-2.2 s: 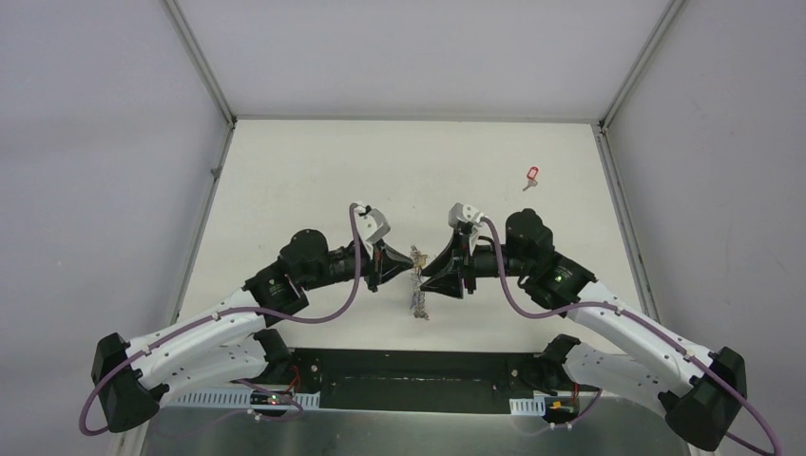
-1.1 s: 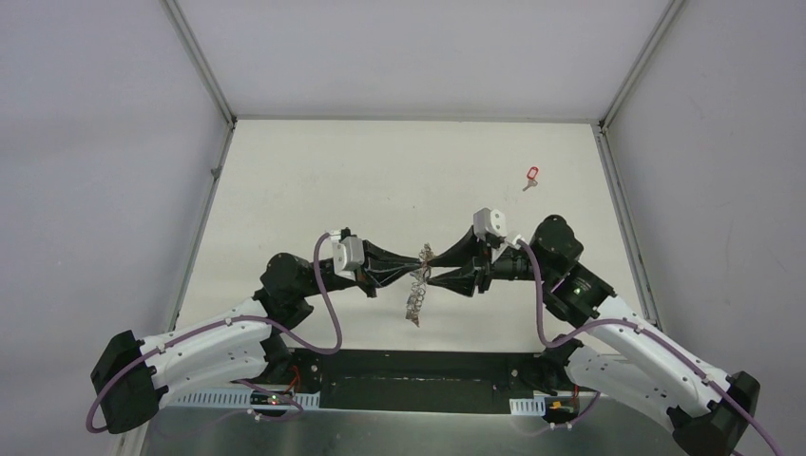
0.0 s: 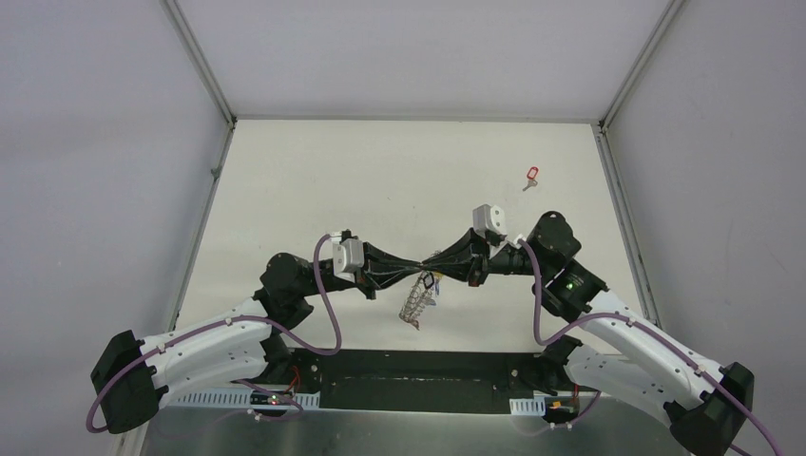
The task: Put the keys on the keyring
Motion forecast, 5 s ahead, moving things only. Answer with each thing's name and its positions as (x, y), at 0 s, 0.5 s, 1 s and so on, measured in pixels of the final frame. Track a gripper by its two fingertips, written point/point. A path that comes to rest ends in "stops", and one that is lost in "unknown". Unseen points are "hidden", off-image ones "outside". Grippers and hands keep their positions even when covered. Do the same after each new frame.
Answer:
large metal keyring with tagged keys: (419, 292) (428, 300) (432, 302) (431, 303) (431, 305) (431, 305) (425, 298) (424, 299) (425, 303) (420, 296) (426, 300)
robot's left gripper: (421, 265)/(421, 266) (417, 258)/(419, 272) (424, 281)/(425, 292) (431, 282)/(432, 292) (430, 275)/(431, 284) (432, 282)/(432, 282) (423, 278)/(423, 278) stops
robot's right gripper: (421, 264)/(421, 264) (426, 276)/(426, 276) (432, 280)/(432, 280) (432, 280)/(432, 280) (429, 280)/(429, 280) (430, 280)/(431, 271) (437, 282)/(438, 275) (428, 290)/(428, 286) (425, 287)/(427, 271) stops

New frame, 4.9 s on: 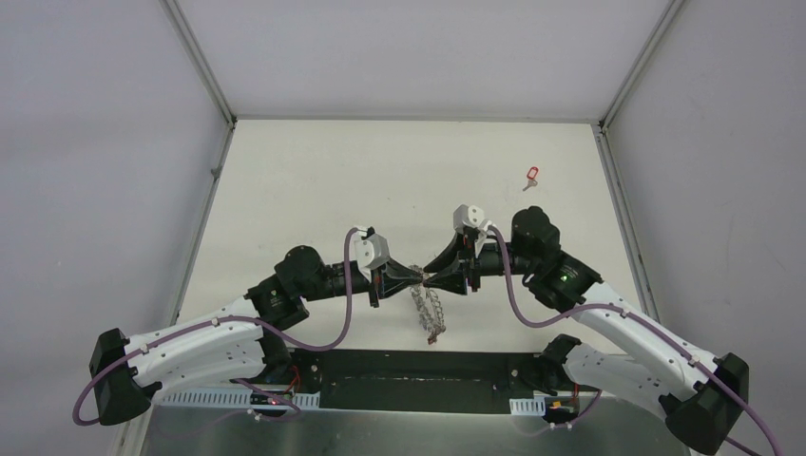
large metal keyring with tagged keys: (426, 300) (430, 299) (423, 295) (422, 298) (422, 300) (422, 300) (422, 297) (424, 291) (430, 278) (462, 251) (524, 193)
robot's left gripper: (422, 275)/(423, 276) (423, 276)/(423, 276) (423, 275)/(423, 276) (423, 275)/(423, 276) (423, 274)/(424, 275) (424, 273)/(424, 274) (424, 273)/(424, 274) (403, 249)/(415, 280) (364, 247)/(393, 265) (381, 251)/(415, 262) (425, 252)/(457, 261)
robot's right gripper: (423, 282)/(423, 270) (426, 278)/(426, 272) (425, 275)/(426, 274) (424, 275)/(424, 275) (426, 281)/(427, 269) (427, 279)/(427, 270) (425, 274)/(425, 274) (428, 273)/(428, 273) (442, 258)/(442, 258) (480, 224)/(480, 224) (546, 176)/(546, 176)

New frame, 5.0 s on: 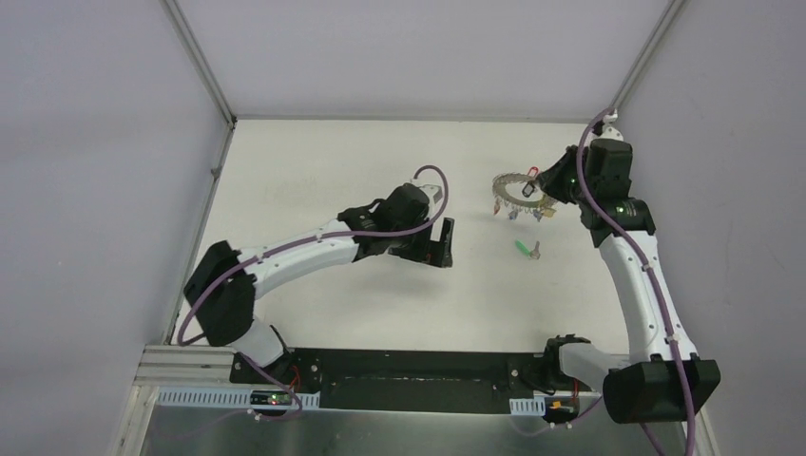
large metal keyring with tagged keys: (521, 193) (576, 199) (571, 200) (569, 203) (551, 208) (523, 229) (494, 250) (477, 263) (480, 260) (483, 257) (485, 256)
key with green tag: (528, 249) (528, 249) hidden hidden (501, 259) (470, 282) (440, 304) (419, 319) hidden hidden hidden
robot's left gripper: (419, 254)/(452, 263) (508, 243)/(529, 259) (544, 240)/(560, 259) (521, 248)/(532, 260) (487, 267)/(488, 268) (438, 293)/(440, 294) (413, 297)/(430, 306) (428, 303)/(439, 315) (424, 304)/(432, 318) (424, 306)/(428, 323) (434, 311)/(435, 324)
robot's right gripper: (541, 176)/(541, 176) (589, 180)/(589, 180) (593, 184)/(593, 184) (588, 186)/(588, 186) (571, 187)/(571, 187) (519, 202)/(519, 202) (494, 245)/(494, 245) (496, 249)/(496, 249) (515, 249)/(515, 249) stops

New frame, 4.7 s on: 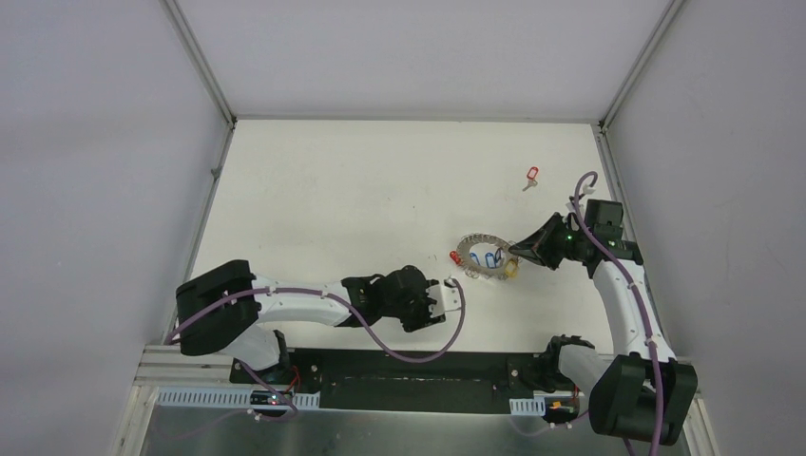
large metal keyring with tagged keys: (485, 256) (485, 256) (485, 256) (465, 267) (445, 277) (423, 280) (419, 287) stops
robot's left gripper: (432, 306)/(434, 321) (436, 315)/(437, 318) (435, 303)/(435, 304) (416, 258)/(417, 259) (410, 254)/(410, 255) (407, 260)/(408, 261) (414, 266)/(414, 267) (416, 270)/(417, 271) (418, 268)/(418, 269) (415, 264)/(415, 265) (412, 265)/(413, 265)
robot's right gripper: (511, 249)/(511, 249) (510, 248)/(510, 248) (510, 248)/(510, 248) (486, 248)/(486, 248) (454, 253)/(454, 253) (428, 256)/(428, 256) (422, 266)/(422, 266) stops

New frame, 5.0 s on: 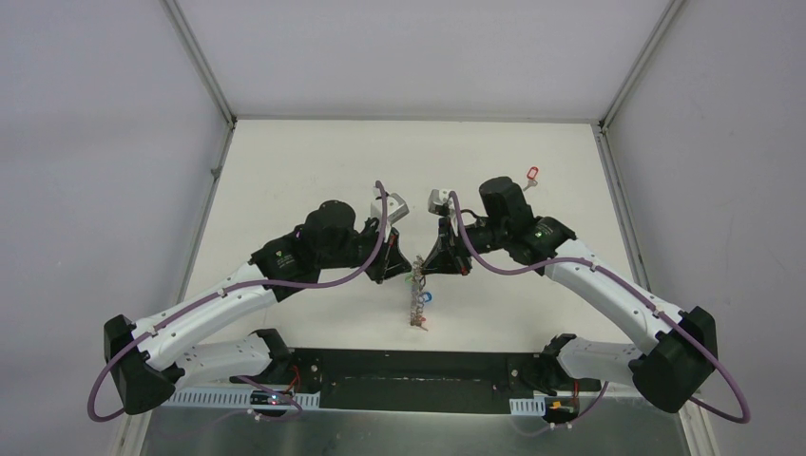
large metal keyring with tagged keys: (418, 291) (417, 292) (418, 295) (423, 301) (424, 302) (424, 301) (417, 295) (405, 292) (394, 293) stops
key with green tag: (411, 276) (412, 280) (414, 287) (419, 292) (420, 292) (419, 292) (411, 287) (397, 281) (384, 284) stops
robot's left gripper: (412, 265)/(412, 265) (409, 269)/(409, 270) (404, 263)/(411, 277) (416, 273)/(417, 291) (424, 280)/(424, 290) (425, 280)/(425, 282) (415, 275)/(415, 276) (402, 271)/(403, 272) (393, 273)/(393, 274) (392, 277)/(392, 279) (388, 269)/(393, 283)
robot's right gripper: (421, 270)/(421, 270) (420, 271)/(420, 271) (422, 276)/(422, 276) (426, 281)/(426, 281) (426, 282)/(426, 282) (426, 282)/(426, 282) (427, 291)/(423, 263) (418, 278)/(415, 253) (399, 275)/(399, 260) (391, 273)/(390, 269) (391, 276)/(391, 276)

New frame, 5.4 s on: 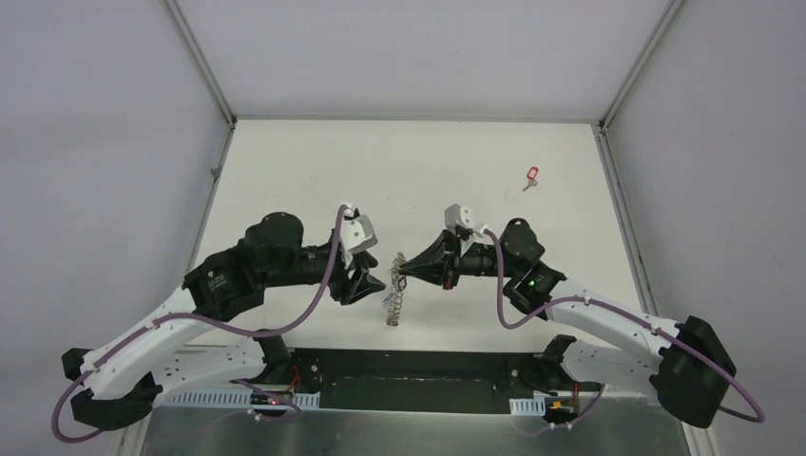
robot's left gripper: (379, 263)/(387, 284) (392, 262)/(397, 281) (392, 261)/(395, 270) (391, 260)/(395, 273) (394, 270)/(395, 272) (395, 273)/(398, 283) (395, 280)/(396, 282) (400, 283)/(400, 285) (388, 275)/(392, 292) (390, 264)/(394, 279) (401, 274)/(401, 275)

